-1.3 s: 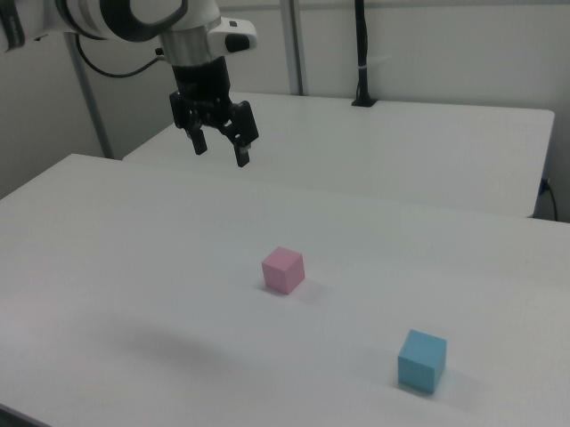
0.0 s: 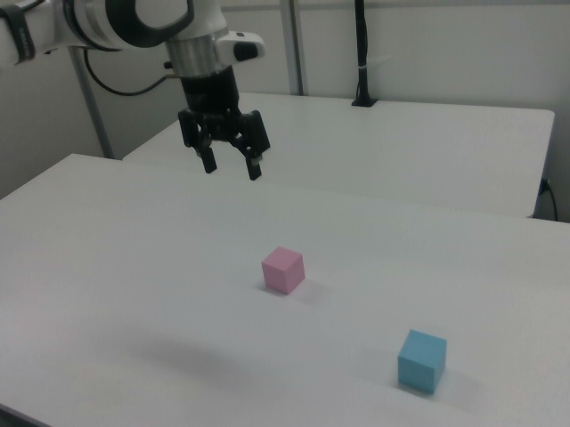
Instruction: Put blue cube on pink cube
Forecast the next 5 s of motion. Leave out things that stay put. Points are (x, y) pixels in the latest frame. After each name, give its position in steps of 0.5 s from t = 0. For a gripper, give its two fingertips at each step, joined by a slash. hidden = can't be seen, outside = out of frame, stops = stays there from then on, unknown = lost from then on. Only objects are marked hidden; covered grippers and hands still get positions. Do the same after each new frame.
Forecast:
blue cube: (422, 361) (422, 361) (422, 361) (422, 361) (422, 361) (422, 361) (422, 361) (427, 361) (394, 306) (338, 259) (278, 216)
gripper: (256, 178)/(215, 173) (321, 226)/(276, 219) (379, 300)/(327, 287) (408, 321)/(358, 308) (431, 334)/(380, 320) (444, 347)/(394, 334) (451, 360)/(401, 348) (442, 369)/(410, 360) (413, 313)/(382, 306) (337, 239)/(308, 233) (283, 206)/(255, 201)

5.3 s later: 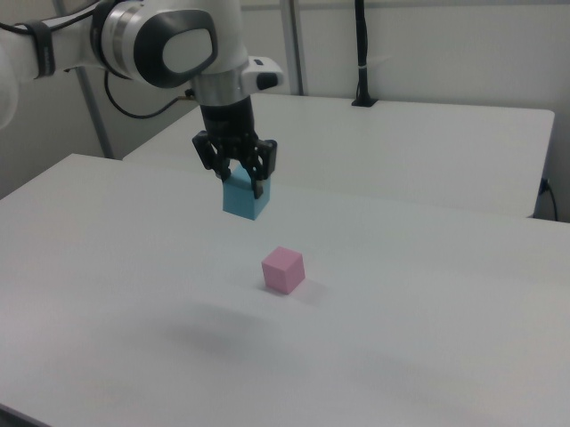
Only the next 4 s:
blue cube: (246, 192) (260, 206) (275, 220) (278, 232) (280, 240) (281, 245) stops
gripper: (257, 195)/(231, 190) (272, 214)/(250, 209) (285, 225)/(264, 222) (286, 234)/(266, 231) (290, 246)/(270, 245) (295, 244)/(265, 241) (302, 218)/(269, 213) (257, 178)/(220, 168) (211, 164)/(170, 156)

